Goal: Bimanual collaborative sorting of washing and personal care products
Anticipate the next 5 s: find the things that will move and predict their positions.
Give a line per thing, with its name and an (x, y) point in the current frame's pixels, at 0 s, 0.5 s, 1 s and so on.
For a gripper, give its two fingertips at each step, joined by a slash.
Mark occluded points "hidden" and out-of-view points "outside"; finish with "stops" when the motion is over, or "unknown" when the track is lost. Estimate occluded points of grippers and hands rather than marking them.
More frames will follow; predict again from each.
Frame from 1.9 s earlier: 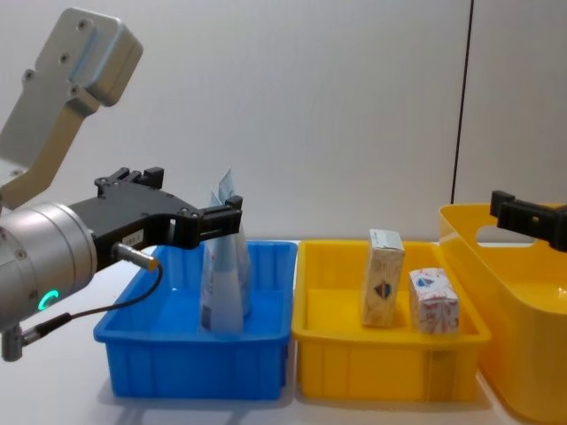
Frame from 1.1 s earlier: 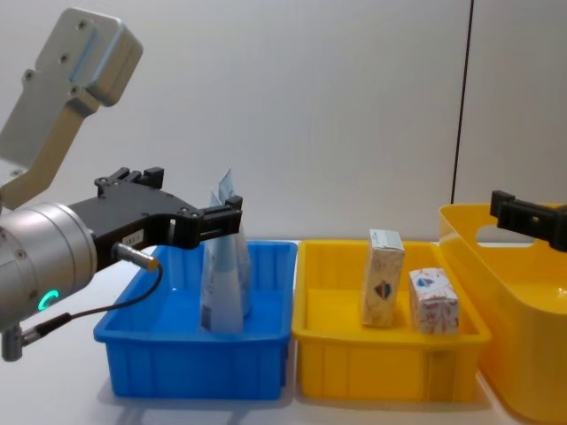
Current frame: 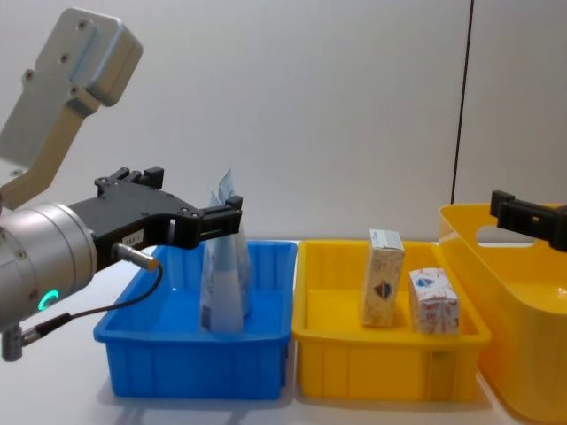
left gripper: (156, 177)/(236, 211) (156, 177)/(236, 211) (156, 177)/(236, 211) (157, 182)/(238, 213) (159, 205)/(243, 233) (169, 238)/(252, 263) (177, 251)/(256, 272) (181, 254)/(255, 269) (186, 256)/(254, 266) (195, 253)/(255, 262) (204, 250)/(255, 258)

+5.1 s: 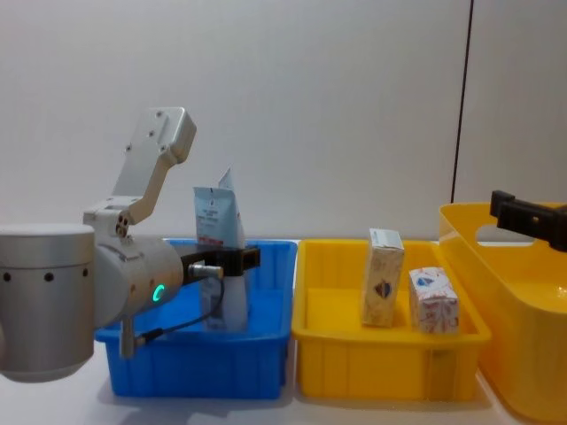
light blue and white tube: (221, 260) (219, 257) (188, 236) (229, 202) (270, 168) (316, 140) (360, 127) (373, 120) stops
left gripper: (206, 250)/(255, 258) (206, 243)/(251, 251) (172, 212)/(217, 217) (214, 175)/(255, 178) (257, 137)/(293, 139) (307, 108)/(339, 108) (354, 94)/(386, 91) (368, 89)/(399, 85) (372, 88)/(403, 84) stops
right gripper: (497, 204)/(565, 195) (497, 204)/(565, 195) (497, 204)/(565, 195) (497, 204)/(565, 195) (497, 204)/(565, 195) (490, 201)/(564, 192) (464, 193)/(543, 180) (415, 175)/(488, 158) (386, 172)/(450, 153) (365, 175)/(418, 159) (345, 178)/(385, 165)

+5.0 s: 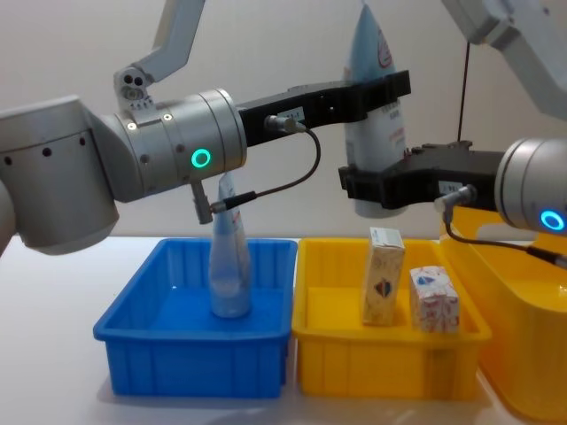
light blue and white tube: (375, 118) (373, 118) (386, 122) (404, 122) hidden hidden hidden hidden hidden (564, 298) (564, 298)
left gripper: (373, 88)/(405, 82) (372, 87)/(407, 82) (367, 86)/(417, 81) (364, 84)/(425, 81) stops
right gripper: (345, 178)/(385, 165) (342, 177)/(381, 164) (356, 179)/(395, 167) (375, 177)/(415, 166) outside outside outside outside outside outside (563, 176)/(565, 173)

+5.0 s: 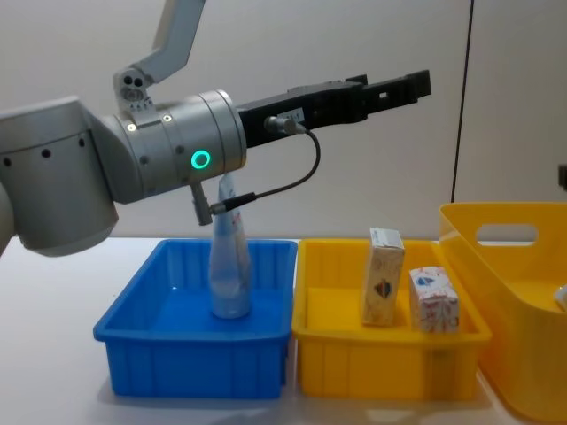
left gripper: (361, 85)/(425, 82) (321, 118)/(387, 124) (268, 151)/(337, 166) (215, 171)/(288, 195) (169, 177)/(247, 209) (156, 177)/(236, 211) stops
right gripper: (563, 176)/(565, 173) (544, 130)/(565, 124) (519, 168)/(565, 161) (497, 203)/(565, 194) (494, 204)/(565, 195) (477, 205)/(559, 195) (445, 241)/(525, 228) (423, 274)/(502, 259) (403, 290)/(481, 273) (388, 296)/(466, 278) (385, 306)/(463, 287)

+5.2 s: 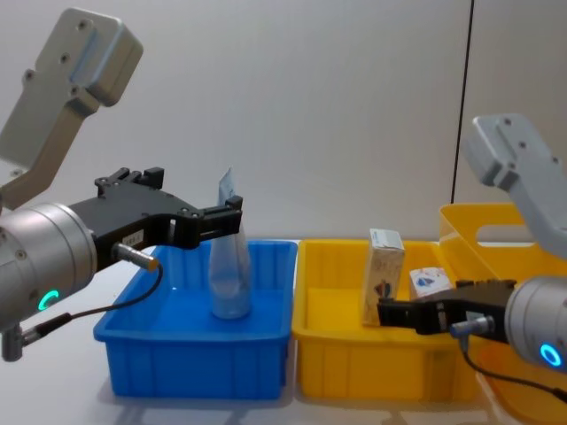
pink and white soap box: (432, 315) (432, 315) (431, 315) (423, 314) (415, 312) (408, 298) (409, 238) (448, 158) (497, 168) (546, 178) (560, 214)
right gripper: (384, 311)/(462, 291) (378, 316)/(456, 296) (371, 312)/(450, 290) (377, 310)/(439, 291) (389, 300)/(430, 290) (388, 286)/(425, 276) (394, 219)/(431, 211) (437, 140)/(472, 134) (491, 148)/(512, 144) (545, 157)/(551, 154) (557, 180)/(565, 177)

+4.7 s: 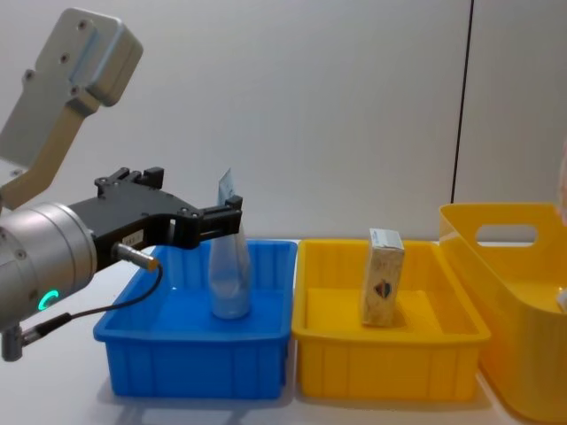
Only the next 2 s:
pink and white soap box: (565, 182) (556, 235) (547, 289) (542, 311) (542, 311)
right gripper: (565, 160)/(565, 158) (550, 193)/(565, 189) (533, 225)/(565, 221) (531, 202)/(565, 198) (540, 143)/(565, 139)

